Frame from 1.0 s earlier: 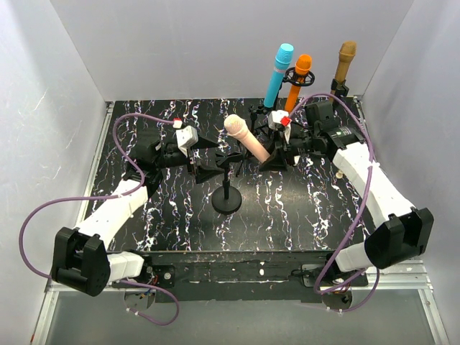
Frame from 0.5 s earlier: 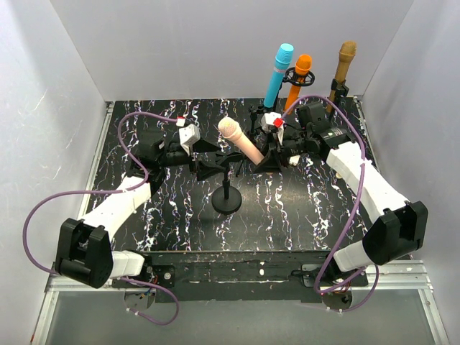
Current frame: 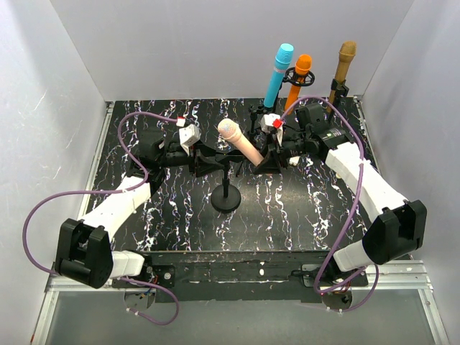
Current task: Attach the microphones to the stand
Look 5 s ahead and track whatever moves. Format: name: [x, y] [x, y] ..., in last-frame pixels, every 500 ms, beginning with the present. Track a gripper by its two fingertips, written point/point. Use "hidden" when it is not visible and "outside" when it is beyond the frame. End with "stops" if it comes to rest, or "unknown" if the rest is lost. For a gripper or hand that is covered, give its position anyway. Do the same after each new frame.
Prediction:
pink microphone: [243, 144] [241, 145] [240, 145] [235, 152] [234, 152] [233, 153] [228, 156] stops
left gripper: [224, 154]/[226, 166] [221, 148]/[226, 169] [229, 155]/[229, 162] [230, 157]/[229, 162] [229, 157]/[229, 162] [226, 155]/[227, 165] [213, 151]/[222, 175] [199, 154]/[213, 179] [197, 176]/[213, 191] [212, 188]/[229, 203] [214, 185]/[226, 192]
right gripper: [252, 172]/[259, 150] [252, 174]/[258, 151] [252, 174]/[257, 152] [247, 181]/[249, 158] [241, 182]/[244, 158] [236, 184]/[241, 160] [240, 189]/[243, 164] [258, 194]/[258, 170] [284, 202]/[290, 184] [291, 195]/[302, 178] [291, 195]/[302, 178]

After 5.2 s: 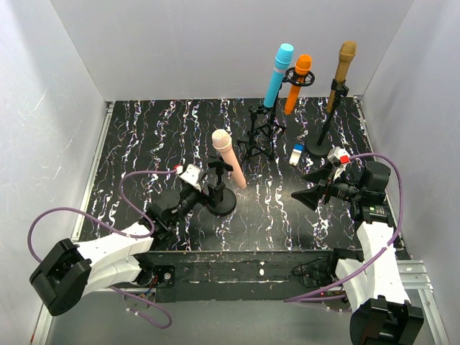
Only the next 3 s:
pink microphone: [228, 157] [227, 156] [216, 138] [219, 103] [225, 93] stops
black round-base microphone stand: [221, 189] [221, 189] [212, 175] [215, 141] [219, 130] stops
left gripper: [215, 183]/[225, 188] [215, 175]/[225, 180] [206, 159]/[216, 164] [210, 128]/[219, 131] [215, 122]/[223, 126] [214, 127]/[217, 145] [173, 144]/[185, 169]
right gripper: [291, 195]/[302, 178] [291, 195]/[302, 178] [291, 195]/[302, 178] [291, 196]/[302, 178] [291, 196]/[302, 178] [292, 196]/[303, 178] [308, 178]/[324, 170]

